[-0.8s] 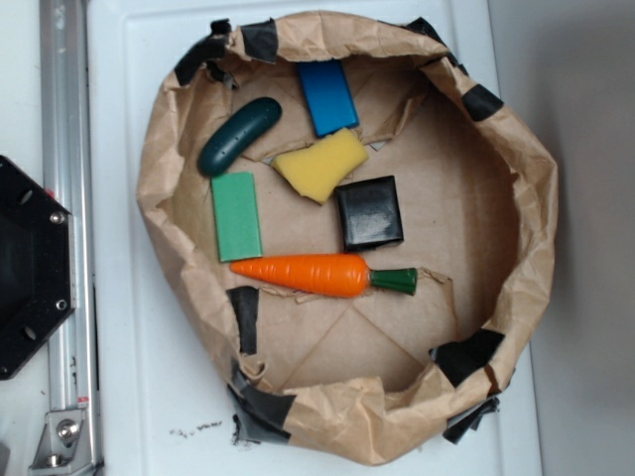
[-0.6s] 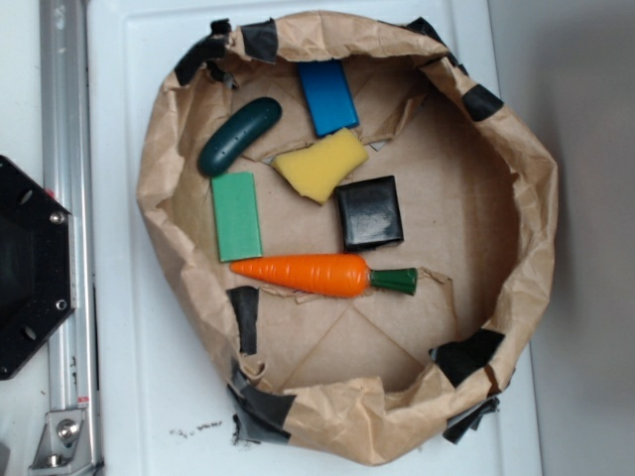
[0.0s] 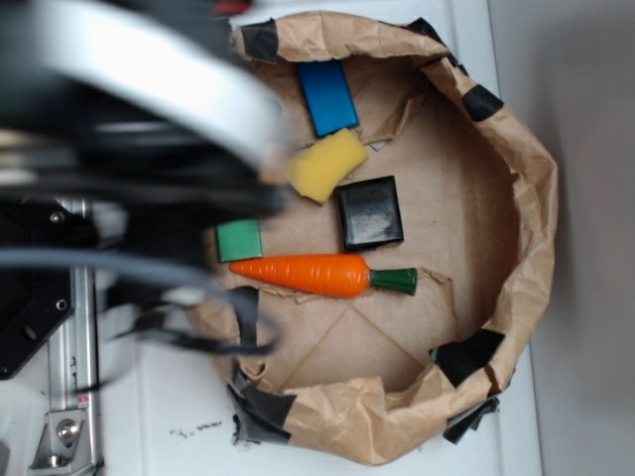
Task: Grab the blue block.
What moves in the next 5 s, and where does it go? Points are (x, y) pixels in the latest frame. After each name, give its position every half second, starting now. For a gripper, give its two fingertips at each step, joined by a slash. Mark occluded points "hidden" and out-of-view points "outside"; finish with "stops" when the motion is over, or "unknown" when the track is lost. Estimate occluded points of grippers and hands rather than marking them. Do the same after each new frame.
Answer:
blue block: (327, 96) hidden hidden hidden hidden hidden (320, 91) (320, 89) (317, 83) (320, 79) (327, 78)
yellow sponge: (321, 165) (321, 165) (321, 165) (321, 165) (324, 170) (328, 175) (335, 176) (337, 177) stops
black square block: (370, 213) (370, 213) (370, 213) (370, 213) (374, 215) (379, 217) (386, 219) stops
robot's right gripper: (199, 133)/(170, 277) (332, 109)/(275, 202) (351, 111)/(285, 183) (361, 77)/(289, 142) (362, 81)/(289, 138) (381, 116)/(312, 171) (385, 95)/(322, 156) (385, 81)/(318, 139) (378, 77)/(308, 130) (378, 80)/(315, 133) (387, 86)/(339, 130)

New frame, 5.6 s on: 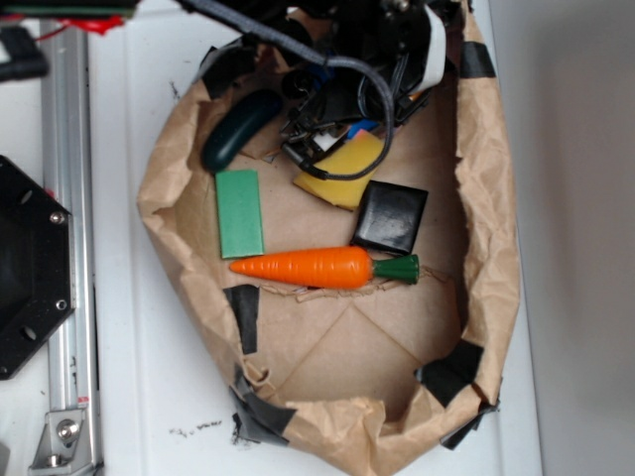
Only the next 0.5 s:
blue block: (334, 77) (344, 89)
robot's right gripper: (392, 79)/(346, 123) (416, 69)/(389, 149)

